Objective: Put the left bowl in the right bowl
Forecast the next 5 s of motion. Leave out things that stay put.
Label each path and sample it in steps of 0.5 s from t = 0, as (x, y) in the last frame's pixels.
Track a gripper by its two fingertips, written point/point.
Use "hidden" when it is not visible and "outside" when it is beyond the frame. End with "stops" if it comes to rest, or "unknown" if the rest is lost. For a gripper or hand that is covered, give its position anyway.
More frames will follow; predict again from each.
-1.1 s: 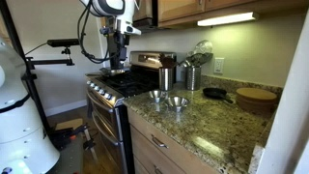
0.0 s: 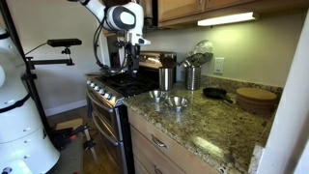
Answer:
small steel bowl: (157, 96) (157, 96) (157, 96) (157, 96) (157, 96) (158, 96) (160, 95) (162, 93) (166, 86) (174, 84) (174, 91)
gripper: (135, 76)/(130, 73) (144, 85)/(138, 81) (147, 88)/(140, 85) (152, 92)/(145, 90) (157, 96)/(150, 94) (157, 97)/(153, 96) (156, 96)/(155, 95) (157, 92)/(157, 92) (162, 83)/(161, 83) (169, 81)/(168, 81) (170, 91)/(169, 91)

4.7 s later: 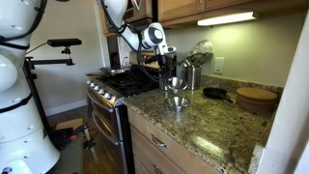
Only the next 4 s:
small steel bowl: (176, 85) (174, 93) (172, 98) (174, 98) (175, 98) (175, 100) stops
gripper: (171, 84)/(170, 84) (169, 93)/(168, 93) (169, 98)/(168, 98) (170, 96)/(169, 96) (171, 96)/(170, 97) (172, 98)/(170, 98) (175, 96)/(169, 96) (177, 92)/(170, 93) (178, 91)/(172, 92)

